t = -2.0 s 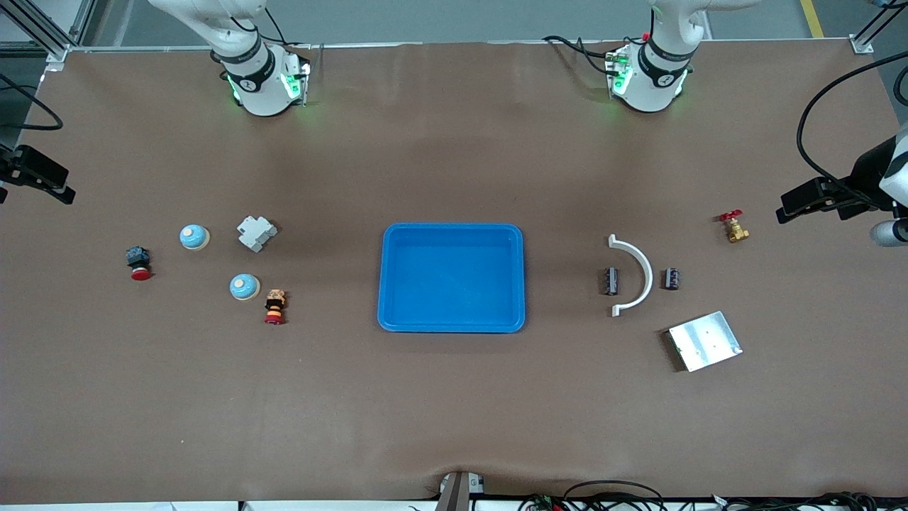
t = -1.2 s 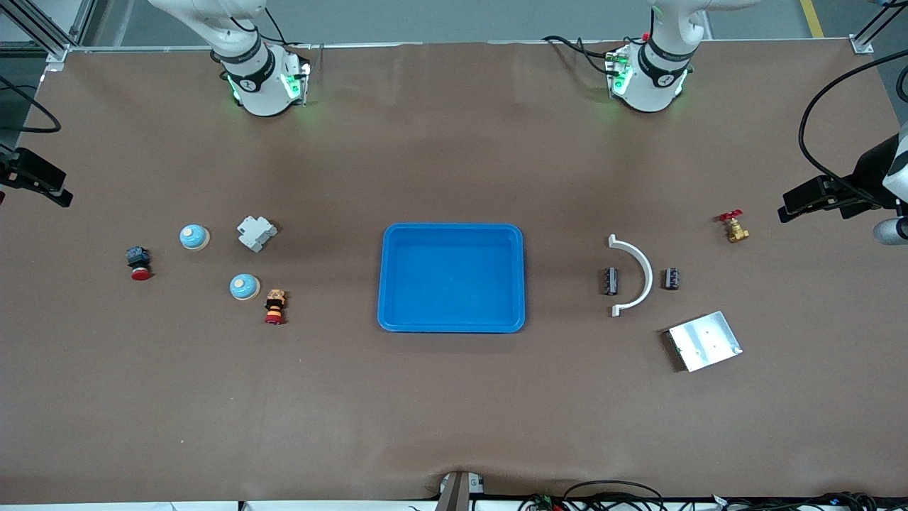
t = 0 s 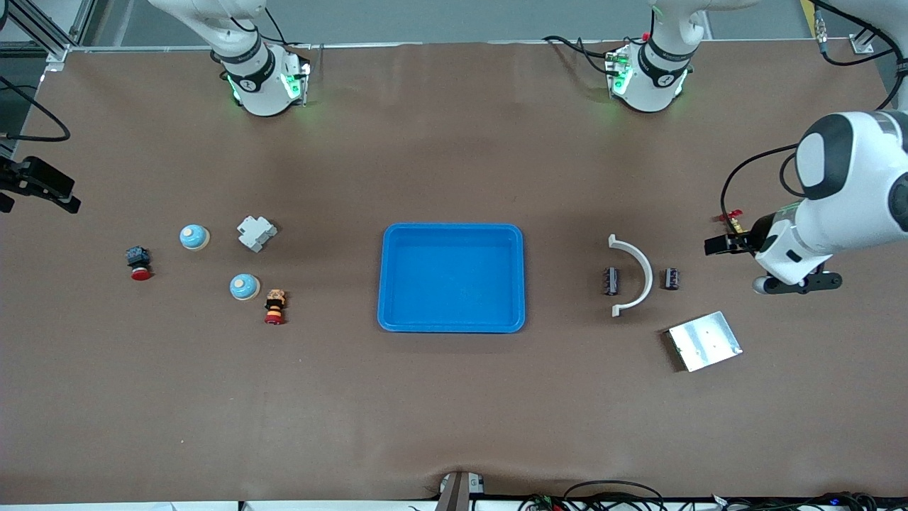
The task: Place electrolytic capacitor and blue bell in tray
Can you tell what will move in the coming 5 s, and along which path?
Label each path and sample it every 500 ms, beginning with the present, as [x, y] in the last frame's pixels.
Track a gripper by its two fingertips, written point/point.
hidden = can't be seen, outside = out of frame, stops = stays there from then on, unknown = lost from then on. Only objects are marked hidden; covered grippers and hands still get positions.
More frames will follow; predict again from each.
short black electrolytic capacitor: [671, 278] [671, 278] [671, 278] [671, 278] [671, 278] [671, 278] [671, 278] [672, 278] [679, 275] [671, 260] [622, 244]
robot's left gripper: [707, 251]/[750, 246] [683, 266]/[723, 263] [672, 273]/[710, 270] [662, 284]/[698, 281] [658, 283]/[694, 280] [658, 281]/[694, 279] [662, 281]/[687, 279] [667, 281]/[680, 280] [673, 278]/[687, 277] [681, 259]/[696, 257] [618, 247]/[633, 241]
robot's right gripper: [14, 207]/[76, 208] [11, 205]/[73, 206] [7, 209]/[70, 210] outside/[62, 212] [1, 211]/[64, 213] [4, 215]/[67, 216] [9, 216]/[70, 218] [3, 213]/[66, 215] [13, 208]/[72, 210] [26, 197]/[82, 202] [43, 200]/[100, 202]

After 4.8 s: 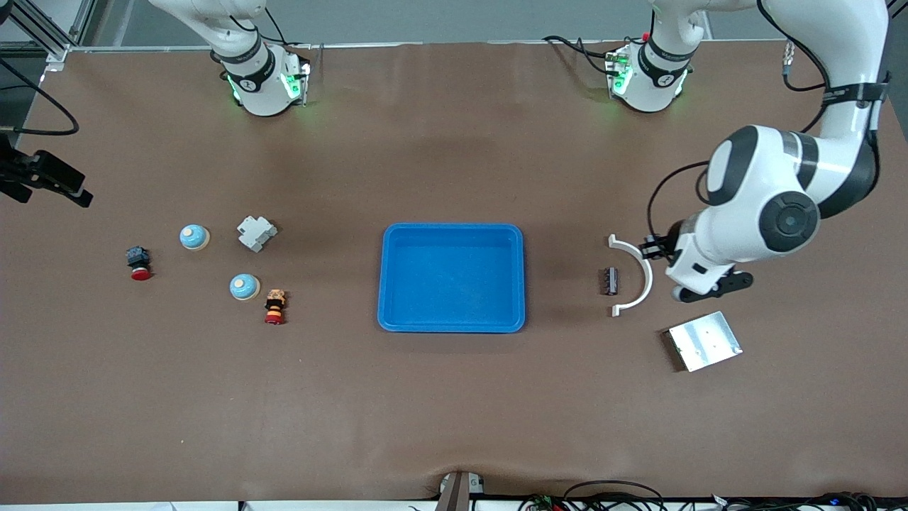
short black electrolytic capacitor: [651, 248] [574, 236] [513, 236] [492, 245] [480, 251] [479, 252] [477, 254] [479, 257] hidden hidden hidden
robot's left gripper: [647, 250]/[662, 246] [573, 238]/[588, 232] [518, 237]/[532, 231] [487, 246]/[500, 239] [482, 255]/[495, 248] [482, 253]/[494, 247] [485, 248]/[497, 242] [488, 253]/[500, 246] [490, 258]/[501, 251] [486, 259]/[502, 248] [484, 259]/[516, 239]
robot's right gripper: [32, 198]/[88, 202] [48, 200]/[106, 201] [44, 199]/[102, 201] [58, 215]/[111, 219] [126, 238]/[169, 240] [146, 223]/[184, 226] [158, 222]/[194, 225] [159, 227]/[194, 230] [175, 231]/[208, 234] stops

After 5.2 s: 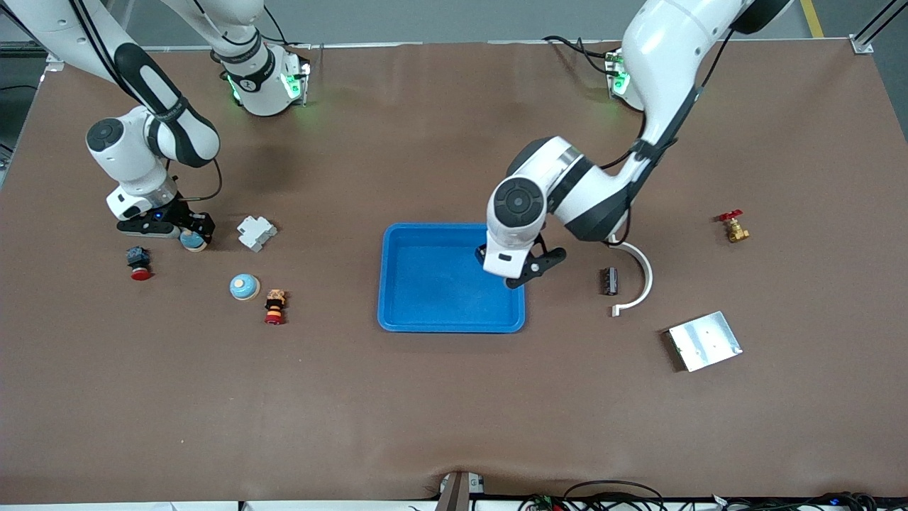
blue bell: [194, 238] [200, 243] [217, 242] [233, 242] [254, 242] [295, 245] [338, 249] [380, 254] [393, 258] [408, 260] [414, 259]
robot's left gripper: [491, 256]/[526, 235] [533, 257]/[574, 241] [586, 261]/[630, 251] [606, 270]/[650, 268] [592, 282]/[633, 281] [597, 282]/[636, 281] [589, 286]/[626, 284] [587, 283]/[624, 281] [591, 283]/[626, 280] [589, 284]/[624, 281] [598, 284]/[613, 283]
robot's right gripper: [182, 238]/[207, 240] [189, 244]/[213, 244] [201, 248]/[224, 248] [230, 240]/[254, 244] [241, 236]/[266, 244] [278, 236]/[300, 249] [333, 240]/[353, 257] [375, 243]/[393, 262] [387, 248]/[402, 267] [406, 250]/[420, 269] [411, 249]/[425, 268]

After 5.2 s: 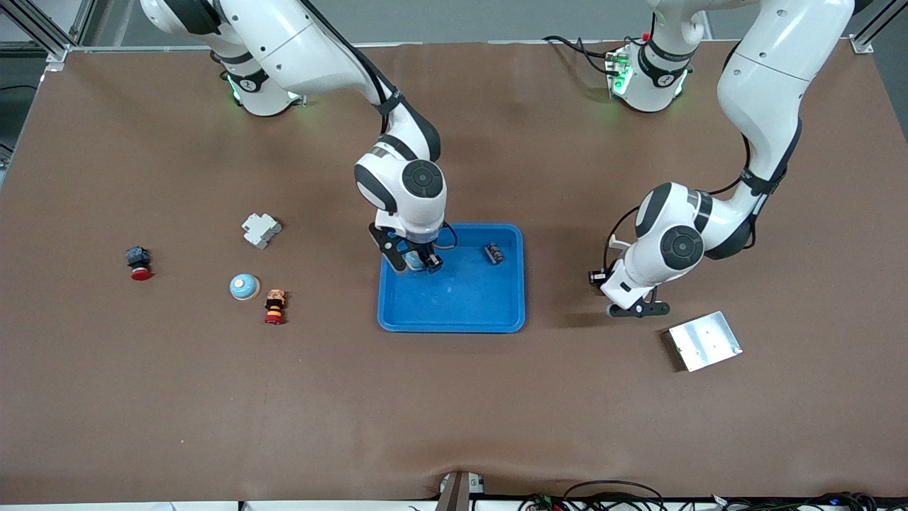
long black electrolytic capacitor: [600, 280] [600, 283] [590, 291] [564, 295] [522, 293] [489, 288] [482, 287] hidden hidden [494, 280] [494, 280]
robot's left gripper: [599, 284]/[612, 284] [600, 289]/[614, 288] [599, 297]/[613, 294] [562, 301]/[574, 294] [519, 296]/[530, 287] [486, 289]/[497, 281] [486, 286]/[497, 278] [483, 290]/[500, 278] [476, 297]/[505, 276] [501, 273]/[535, 251] [576, 253]/[620, 235]
robot's right gripper: [412, 248]/[425, 267] [416, 250]/[430, 269] [410, 251]/[432, 277] [391, 256]/[418, 281] [351, 256]/[381, 284] [310, 254]/[343, 281] [254, 261]/[295, 283] [223, 270]/[268, 285] [194, 291]/[237, 303] [211, 293]/[249, 302] [209, 289]/[245, 298]

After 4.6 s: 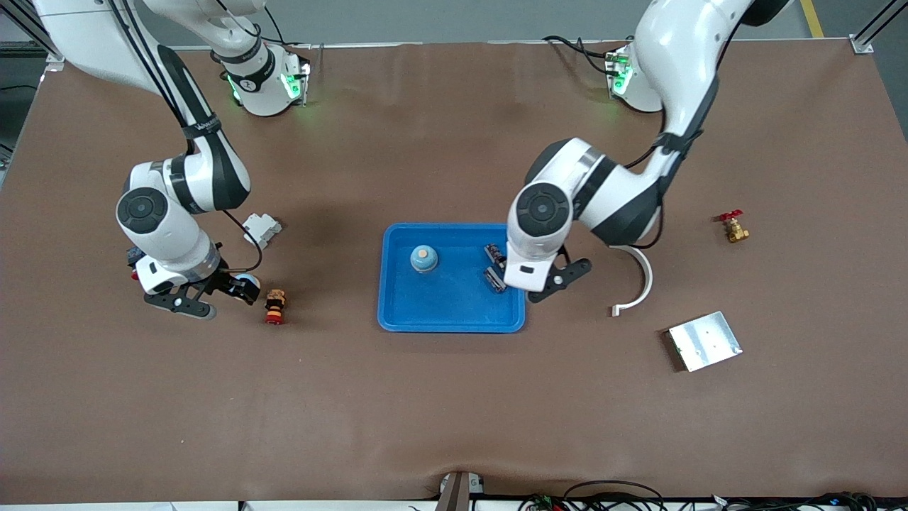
blue bell: [244, 287] [244, 287] [244, 287] [244, 287] [244, 287] [244, 287] [244, 286] [248, 284] [279, 279] [334, 277] [374, 283]
robot's left gripper: [512, 269]/[547, 247] [592, 247]/[637, 230] [694, 228]/[743, 221] [732, 217]/[781, 214] [732, 216]/[781, 214] [727, 218]/[776, 216] [724, 225]/[772, 223] [740, 207]/[792, 204] [766, 184]/[822, 182] [775, 176]/[833, 174] [775, 175]/[832, 173]
robot's right gripper: [211, 292]/[249, 301] [212, 289]/[247, 298] [220, 288]/[254, 297] [224, 287]/[258, 296] [226, 286]/[258, 295] [224, 286]/[256, 295] [230, 288]/[254, 295] [235, 281]/[258, 290] [261, 275]/[284, 289] [319, 271]/[339, 289] [388, 272]/[405, 292]

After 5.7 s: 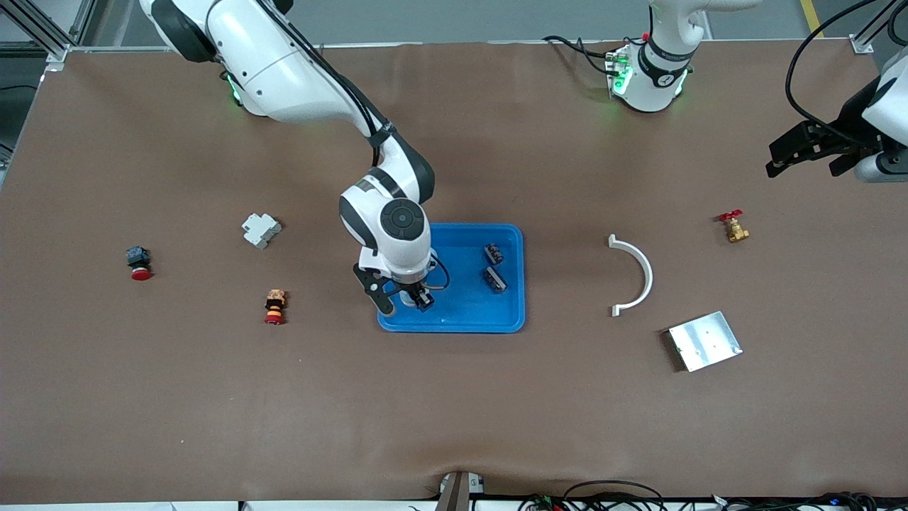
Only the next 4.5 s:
robot's right gripper: [403, 284]/[418, 305] [408, 288]/[422, 309] [413, 293]/[427, 313] [409, 292]/[429, 318] [390, 292]/[414, 320] [349, 292]/[381, 319] [251, 305]/[294, 326] [206, 312]/[251, 331] [137, 322]/[185, 340] [66, 318]/[119, 332]

